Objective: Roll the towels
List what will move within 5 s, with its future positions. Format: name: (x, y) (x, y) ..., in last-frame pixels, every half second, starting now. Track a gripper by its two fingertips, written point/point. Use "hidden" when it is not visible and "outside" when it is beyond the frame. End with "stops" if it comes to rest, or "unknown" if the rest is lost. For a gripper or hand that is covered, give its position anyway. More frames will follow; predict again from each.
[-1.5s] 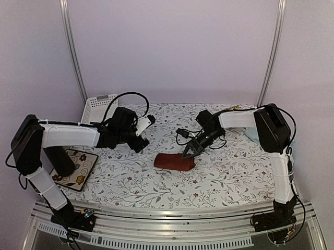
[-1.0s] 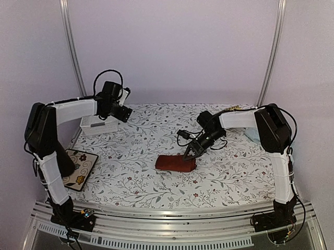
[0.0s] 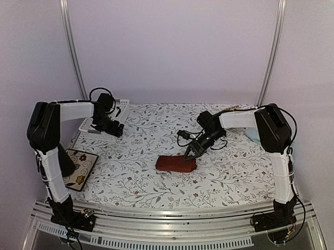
rolled dark red towel: (175, 164) (176, 164) (177, 165) (179, 165) (179, 167) (179, 169) (180, 169) (180, 169) (180, 169) (180, 169) (181, 164)
white plastic basket: (105, 120) (110, 125) (115, 131) (118, 134) stops
robot's left gripper: (107, 130)/(122, 135) (113, 142)/(130, 146) (127, 148)/(144, 151) (134, 139)/(151, 141) (140, 133)/(157, 136) (153, 147)/(166, 149) (164, 159)/(173, 159) (168, 161)/(174, 161) (171, 164)/(177, 166) (175, 166)/(178, 167) (176, 166)/(177, 167)
robot's right gripper: (184, 160)/(184, 161) (184, 160)/(185, 160) (186, 162)/(186, 162) (186, 162)/(186, 161) (185, 167)/(186, 166) (189, 167)/(189, 165) (188, 166)/(189, 165) (188, 167)/(189, 165) (188, 167)/(188, 165) (187, 167)/(188, 165) (187, 170)/(189, 158)

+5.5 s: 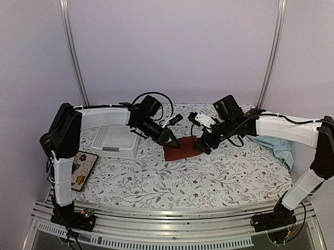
rolled dark red towel: (183, 148) (162, 125) (136, 117) (131, 121) (131, 129) stops
robot's left gripper: (178, 147)/(179, 147) (159, 120)/(160, 119) (130, 118)/(131, 117) (126, 123)/(127, 122) (127, 133)/(128, 131) (129, 131)/(130, 130) (128, 135)/(132, 129) (125, 133)/(130, 127) (123, 128)/(130, 122) (126, 121)/(133, 116) (128, 128)/(135, 125)
robot's right gripper: (193, 148)/(203, 132) (198, 132)/(211, 120) (194, 135)/(207, 124) (193, 137)/(206, 127) (191, 138)/(203, 128) (189, 139)/(201, 129) (188, 140)/(200, 130) (187, 141)/(198, 132) (185, 142)/(197, 132) stops

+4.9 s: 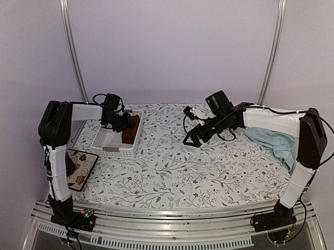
robot's left gripper: (127, 128)/(135, 125) (131, 128)/(133, 127) (132, 130)/(133, 129) (133, 130)/(134, 128) (130, 130)/(134, 126) (128, 121)/(132, 117) (131, 114)/(143, 108) (135, 128)/(152, 125) (135, 138)/(149, 139) (139, 138)/(144, 139) (136, 135)/(137, 135)
robot's right gripper: (184, 143)/(195, 133) (184, 143)/(195, 133) (184, 145)/(194, 135) (183, 146)/(194, 136) (181, 148)/(192, 138) (183, 146)/(195, 135) (201, 128)/(218, 119) (232, 124)/(251, 123) (245, 126)/(263, 128) (244, 130)/(262, 131) (243, 131)/(261, 132)

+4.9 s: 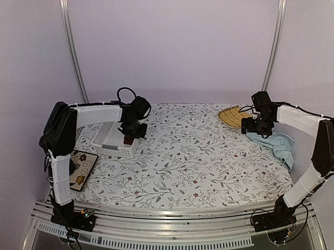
rolled dark red towel: (133, 131) (127, 127) (122, 123) (118, 121) stops
white plastic basket: (119, 133) (115, 129) (111, 126) stops
robot's left gripper: (137, 135)/(138, 136) (131, 130)/(131, 131) (122, 129)/(127, 129) (115, 126)/(132, 128) (113, 111)/(131, 111) (111, 99)/(130, 99) (110, 104)/(128, 103) (112, 106)/(129, 105) (118, 108)/(135, 107) (120, 112)/(137, 111) (121, 113)/(138, 112)
robot's right gripper: (243, 130)/(262, 132) (244, 134)/(262, 135) (253, 135)/(270, 137) (253, 136)/(266, 136) (253, 138)/(259, 139) (249, 142)/(250, 142) (214, 144)/(215, 144) (197, 133)/(200, 133) (236, 128)/(248, 127) (248, 135)/(260, 134) (248, 137)/(255, 137)

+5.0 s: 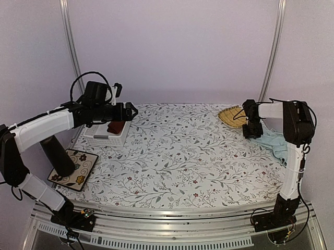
light blue towel: (273, 144) (262, 146) (230, 150) (216, 153) stops
robot's left gripper: (121, 113)/(138, 112) (122, 115)/(138, 114) (116, 113)/(134, 112) (111, 112)/(129, 109) (156, 114)/(175, 114) (205, 144)/(223, 150) (206, 155)/(222, 165) (209, 149)/(221, 157) (208, 151)/(214, 155) (211, 154)/(211, 154) (201, 139)/(201, 139)
robot's right gripper: (249, 138)/(255, 137) (243, 136)/(243, 136) (181, 141)/(181, 141) (172, 145)/(182, 140) (233, 127)/(246, 129) (246, 138)/(261, 142) (247, 143)/(263, 148) (246, 144)/(262, 149) (245, 147)/(261, 152) stops

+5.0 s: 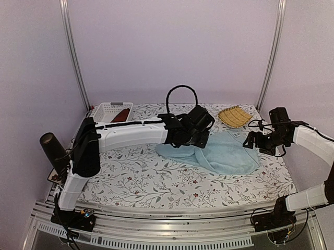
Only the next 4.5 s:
light blue towel: (214, 153) (205, 153) (196, 157) (192, 160) (191, 160) (190, 160) (190, 160) (191, 155) (192, 136) (182, 149)
robot's left gripper: (199, 137)/(199, 137) (162, 156)/(162, 156) (143, 169)/(143, 169) (135, 173)/(148, 174) (122, 170)/(136, 170) (127, 169)/(141, 170) (136, 171)/(138, 171) (132, 150)/(133, 150) (120, 120)/(121, 120) (119, 129)/(120, 129)
robot's right gripper: (244, 145)/(259, 150) (243, 145)/(259, 151) (238, 153)/(253, 160) (231, 170)/(244, 176) (228, 176)/(240, 182) (232, 177)/(236, 179) (237, 171)/(240, 172) (243, 149)/(245, 150) (254, 112)/(257, 113) (253, 109)/(258, 110)

